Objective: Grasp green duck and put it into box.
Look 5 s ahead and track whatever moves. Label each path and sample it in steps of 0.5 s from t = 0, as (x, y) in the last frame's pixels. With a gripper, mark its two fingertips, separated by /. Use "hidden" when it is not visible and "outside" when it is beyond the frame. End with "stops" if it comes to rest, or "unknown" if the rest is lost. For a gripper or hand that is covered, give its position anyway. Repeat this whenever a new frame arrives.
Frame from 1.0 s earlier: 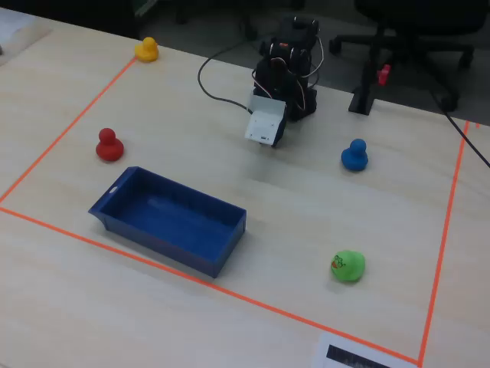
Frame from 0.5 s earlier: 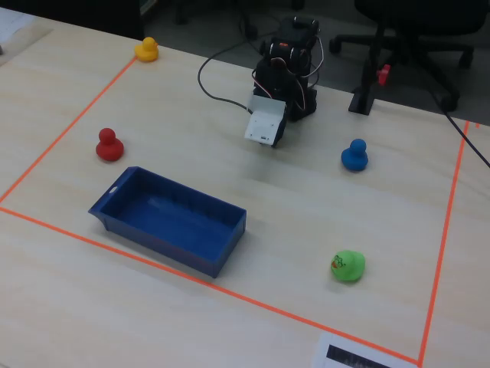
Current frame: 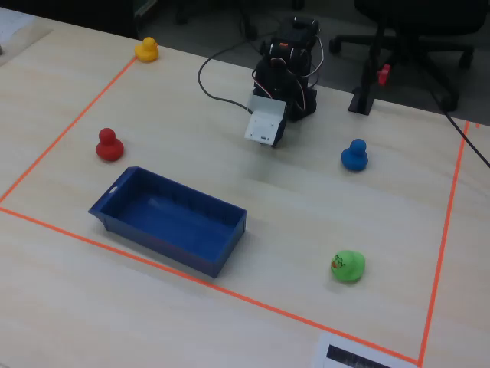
gripper: (263, 147)/(268, 148) (263, 147)/(268, 148) (263, 147)/(268, 148) (263, 147)/(268, 148) (263, 147)/(268, 148) (268, 152)/(268, 152) (315, 161)/(319, 160) (342, 198)/(373, 191) (347, 237)/(379, 230) (333, 254)/(371, 249) (330, 270)/(367, 266)

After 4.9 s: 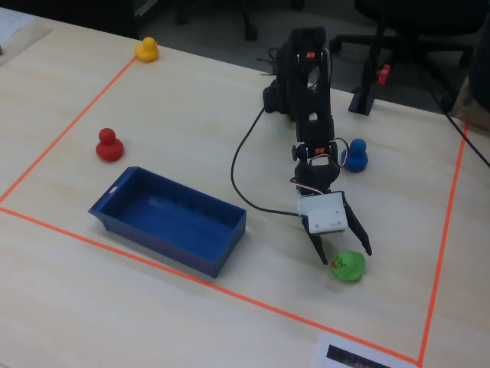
green rubber duck: (348, 266) (346, 266) (294, 249) (229, 227) (164, 205) (158, 204) (154, 205) (148, 209) stops
gripper: (330, 268)/(367, 263) (330, 277)/(362, 274) (329, 275)/(336, 274) (262, 211)/(269, 212) (149, 206)/(153, 208) (133, 207)/(137, 210) (142, 204)/(148, 209) (140, 181)/(151, 191) (226, 144)/(226, 144) (269, 146)/(269, 146) (267, 148)/(267, 148)

